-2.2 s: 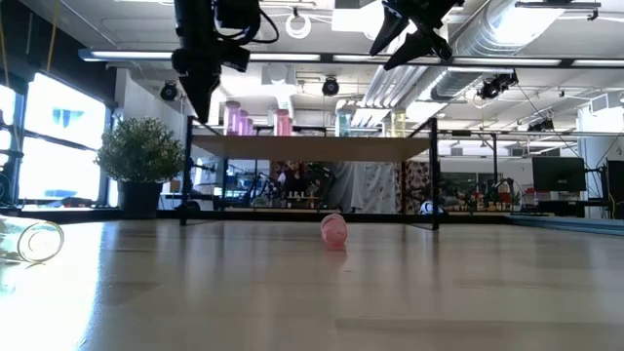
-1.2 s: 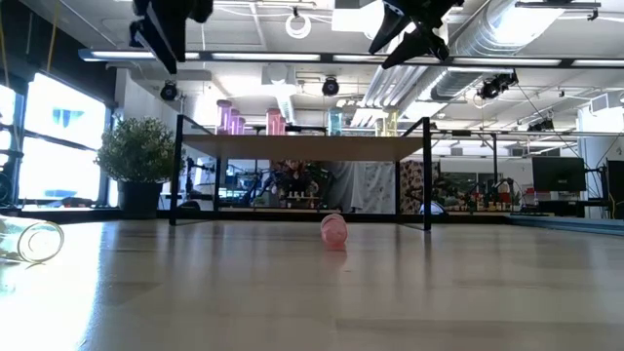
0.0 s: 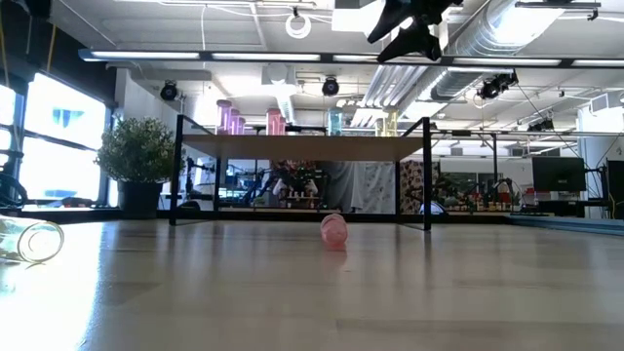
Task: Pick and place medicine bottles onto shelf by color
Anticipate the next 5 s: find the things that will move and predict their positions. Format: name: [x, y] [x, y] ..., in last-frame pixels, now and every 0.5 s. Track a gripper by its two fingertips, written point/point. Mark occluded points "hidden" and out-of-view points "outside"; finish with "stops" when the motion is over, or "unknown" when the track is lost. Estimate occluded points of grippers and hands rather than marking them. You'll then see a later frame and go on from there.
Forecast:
robot's left gripper: [53, 32]/[70, 5] [15, 25]/outside [16, 95]/outside outside outside outside outside outside outside outside [58, 129]/[7, 127]
robot's right gripper: [370, 44]/[378, 61] [370, 45]/[379, 62] [371, 46]/[381, 64] [371, 47]/[381, 64] [372, 47]/[382, 65] [372, 47]/[382, 65] [372, 47]/[382, 65] [373, 48]/[382, 65] [373, 48]/[383, 65] [373, 42]/[382, 62] outside/[393, 13]

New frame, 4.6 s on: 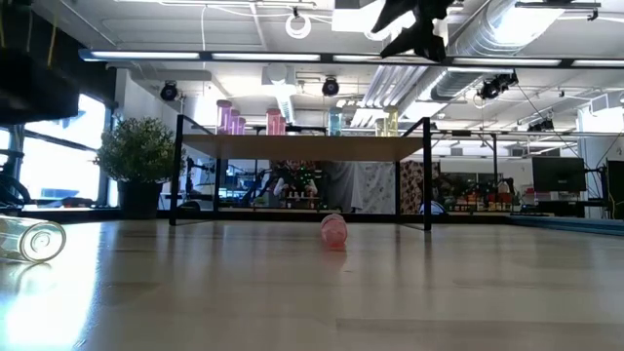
blue medicine bottle: hidden [96, 35] hidden hidden hidden hidden hidden hidden hidden [368, 7] [372, 3]
robot's left gripper: outside [113, 102]/[77, 102] [280, 23]/[270, 32] outside outside outside outside outside outside outside outside
robot's right gripper: [374, 34]/[382, 56] outside outside outside outside outside outside outside outside [366, 7]/[369, 20] outside/[367, 10]

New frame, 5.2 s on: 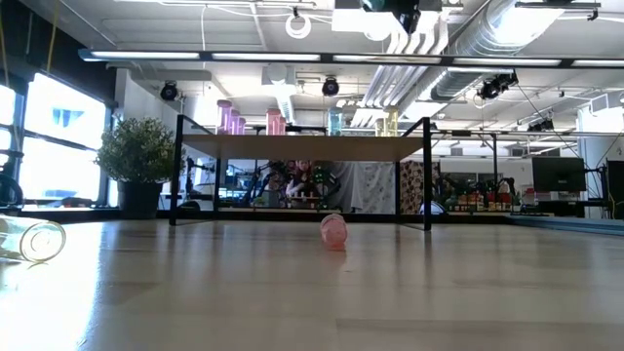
blue medicine bottle: [372, 1] [356, 4] [340, 8] [321, 13] [311, 14] [312, 10] [310, 9] [308, 7] [307, 7] [293, 23] [294, 40]
robot's left gripper: outside outside [293, 7]/outside [286, 8]/outside [286, 13]/outside [300, 8]/outside [305, 3]/outside outside [305, 1]/outside [296, 21]/[292, 13] [296, 34]/[293, 30]
robot's right gripper: outside/[365, 7] [354, 7]/[353, 15] [336, 15]/[338, 24] [314, 26]/[317, 36] [305, 21]/[309, 31] [306, 15]/[309, 26] [300, 10]/[303, 21] [300, 9]/[303, 20] [300, 10]/[303, 23] [305, 12]/[312, 34] [348, 3]/[357, 20]

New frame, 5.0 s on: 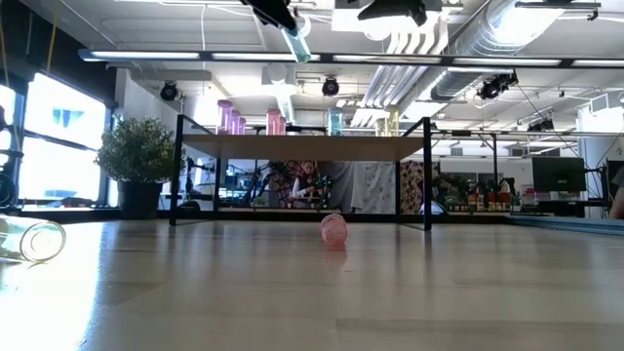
blue medicine bottle: [294, 40] [305, 44] [331, 59] [335, 89] [334, 100] [333, 110] [332, 117] stops
robot's left gripper: [296, 34]/[293, 30] [307, 36]/[304, 33] [331, 50]/[329, 49] [339, 76]/[334, 78] [338, 86]/[333, 88] [334, 105]/[328, 107] [339, 102]/[334, 104] [335, 104]/[330, 106] [336, 104]/[331, 106] stops
robot's right gripper: [348, 3]/[357, 20] [369, 12]/[377, 25] [379, 33]/[386, 44] [383, 40]/[391, 50] stops

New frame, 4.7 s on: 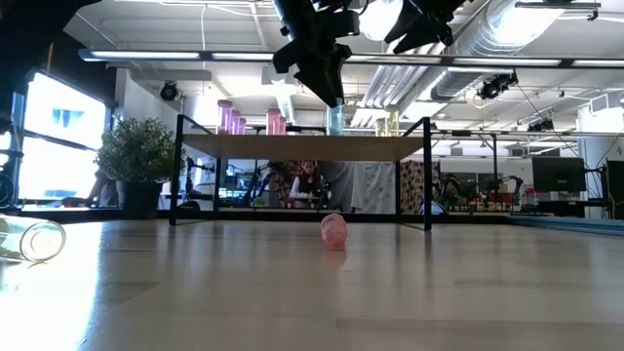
robot's left gripper: [340, 102]/[333, 105] [342, 100]/[336, 104] [344, 99]/[339, 102] [344, 97]/[339, 101] [345, 96]/[340, 101] [343, 96]/[338, 101] [347, 85]/[342, 89] [329, 58]/[328, 55] [298, 57]/[296, 49] [256, 38]/[251, 26] [222, 39]/[214, 24]
robot's right gripper: [386, 44]/[393, 54] [386, 44]/[393, 54] [386, 43]/[393, 53] [386, 43]/[393, 53] [386, 43]/[393, 53] [386, 43]/[393, 53] [386, 43]/[393, 53] [384, 39]/[391, 51] [395, 34]/[405, 52] [387, 12]/[401, 34] outside

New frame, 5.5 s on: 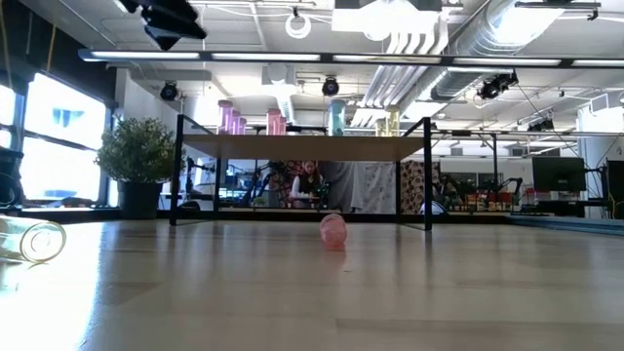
pink medicine bottle: [333, 230] [334, 230] [334, 230] [337, 231] [338, 232] [314, 206] [265, 113] [233, 39] [211, 3] [208, 3] [205, 4]
robot's left gripper: [206, 39]/[199, 25] [200, 49]/[193, 38] [181, 79]/[174, 69] [181, 79]/[174, 69] [180, 80]/[172, 70] [171, 80]/[158, 67] [164, 53]/[149, 37] [171, 13]/outside outside [198, 5]/outside [204, 2]/outside
robot's right gripper: outside [306, 60]/[336, 79] [327, 144]/[363, 153] [332, 217]/[369, 218] [330, 244]/[360, 243] [322, 228]/[336, 228] [270, 124]/[283, 128] [237, 35]/[249, 42] [203, 1]/[214, 11] [199, 0]/[210, 10] [196, 1]/[207, 11]

